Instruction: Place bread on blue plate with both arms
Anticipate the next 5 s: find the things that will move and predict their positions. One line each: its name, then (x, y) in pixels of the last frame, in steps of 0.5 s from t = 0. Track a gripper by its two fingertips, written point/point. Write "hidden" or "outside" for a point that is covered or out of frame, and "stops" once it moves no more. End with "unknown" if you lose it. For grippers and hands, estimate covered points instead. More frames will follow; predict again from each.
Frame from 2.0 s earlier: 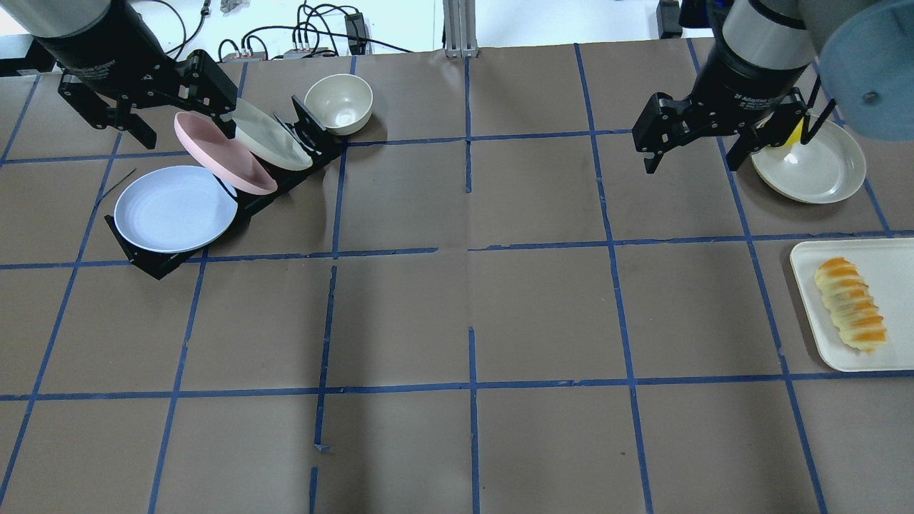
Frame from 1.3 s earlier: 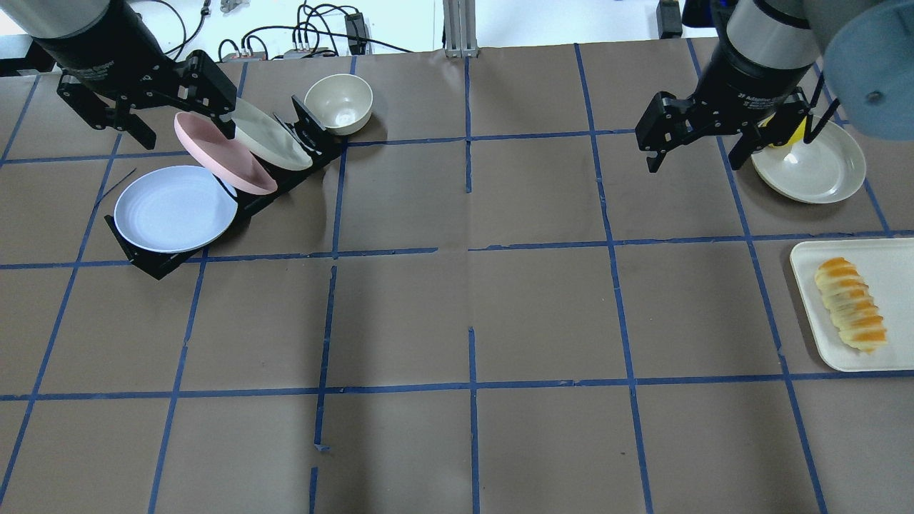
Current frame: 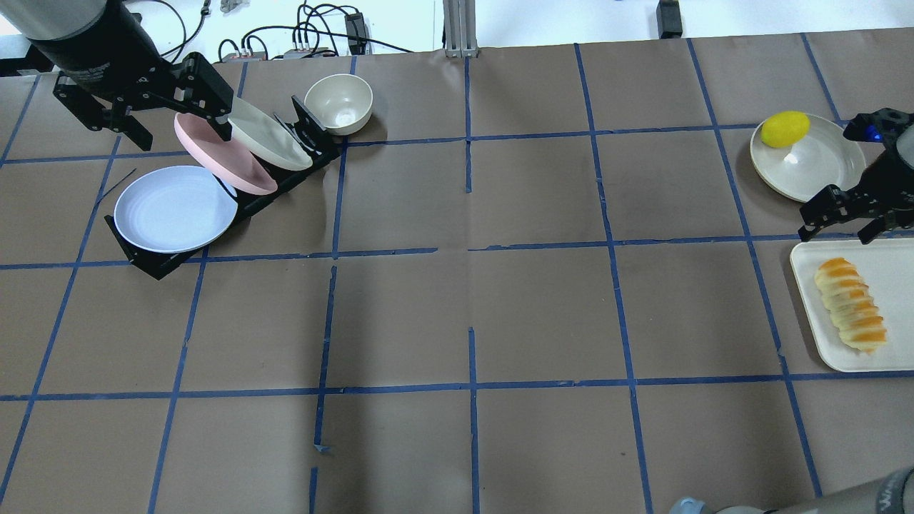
blue plate: (176, 208) (176, 208) (176, 208) (176, 208) (176, 208) (176, 208) (176, 208) (176, 208) (176, 210) (168, 206) (151, 193)
ridged golden bread: (851, 304) (851, 304) (851, 304) (851, 304) (851, 304) (848, 309) (853, 304) (886, 273) (901, 186) (841, 150) (729, 160)
robot's left gripper: (152, 143)/(225, 135) (73, 140)/(143, 138) (30, 163)/(87, 165) (80, 182)/(127, 182) (98, 194)/(140, 195) (99, 206)/(137, 206) (110, 206)/(147, 205) (114, 205)/(150, 205) (123, 208)/(147, 208) (128, 200)/(134, 200) (103, 178)/(105, 178)
robot's right gripper: (805, 236)/(861, 238) (822, 261)/(872, 254) (823, 275)/(873, 268) (825, 284)/(874, 278) (818, 294)/(867, 288) (821, 300)/(856, 295) (838, 294)/(849, 293) (885, 248)/(892, 247) (899, 162)/(907, 160) (833, 124)/(842, 121) (701, 135)/(711, 133)

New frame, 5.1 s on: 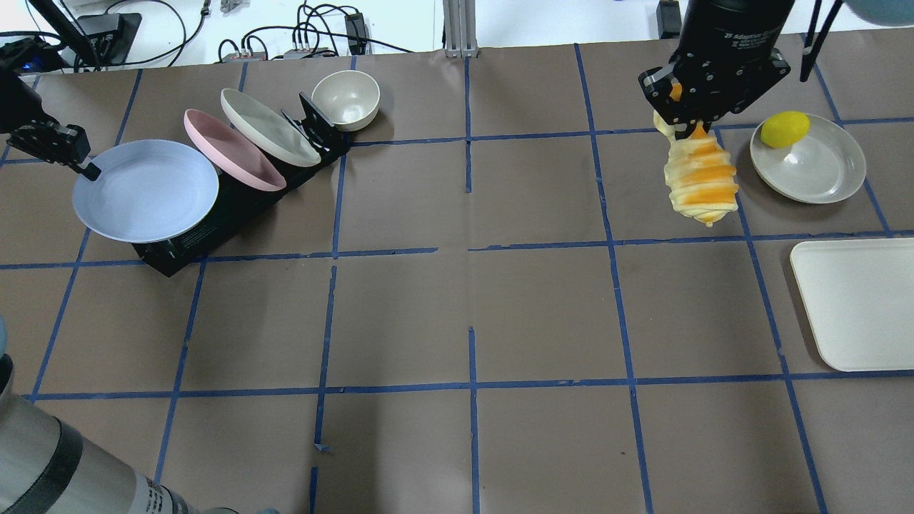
blue plate: (146, 190) (185, 187) (245, 185) (357, 183) (443, 210) (463, 245) stops
ridged golden bread: (697, 163) (684, 171) (674, 177) (674, 177) (674, 177) (657, 174) (603, 176) (511, 200) (472, 228) (463, 241) (451, 246)
robot's left gripper: (94, 175)/(96, 175) (81, 174)/(83, 174) (180, 173)/(183, 173) (300, 178)/(303, 178) (386, 214)/(388, 213) (394, 219)/(424, 208) (295, 170)/(351, 165) (205, 141)/(265, 135) (177, 142)/(243, 136) (168, 147)/(236, 140) (161, 149)/(230, 143)
robot's right gripper: (684, 143)/(694, 141) (664, 156)/(674, 155) (661, 159)/(671, 158) (660, 158)/(669, 158) (661, 159)/(670, 158) (657, 157)/(665, 156) (583, 156)/(591, 155) (490, 185)/(496, 184) (464, 209)/(470, 208) (456, 222)/(462, 221) (441, 228)/(475, 223)

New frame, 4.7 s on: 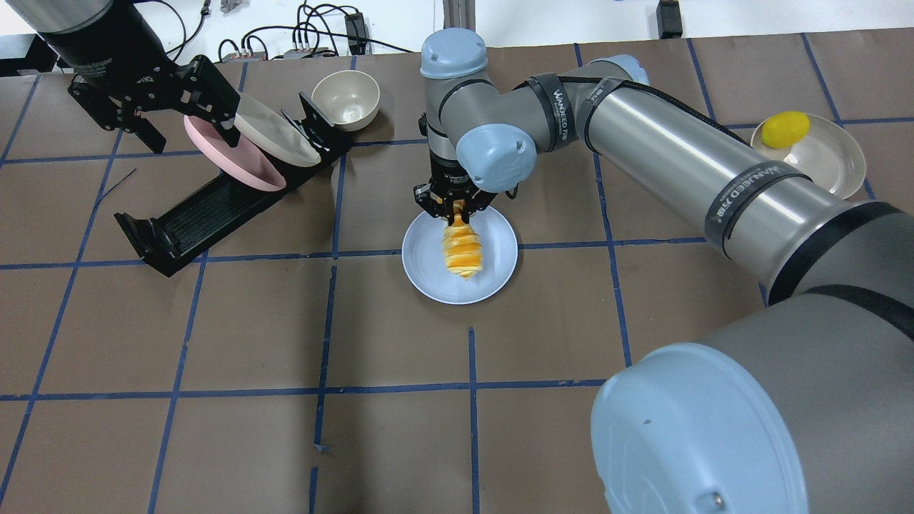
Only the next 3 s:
ridged golden bread: (461, 246) (443, 247) stops
robot's left gripper: (165, 148)/(234, 141) (161, 150)/(230, 144) (166, 175)/(235, 167) stops
robot's right gripper: (453, 226)/(463, 225) (434, 227)/(482, 220) (456, 194)/(507, 187) (541, 125)/(598, 120) (602, 103)/(672, 92) (621, 116)/(694, 105) (624, 135)/(697, 126)

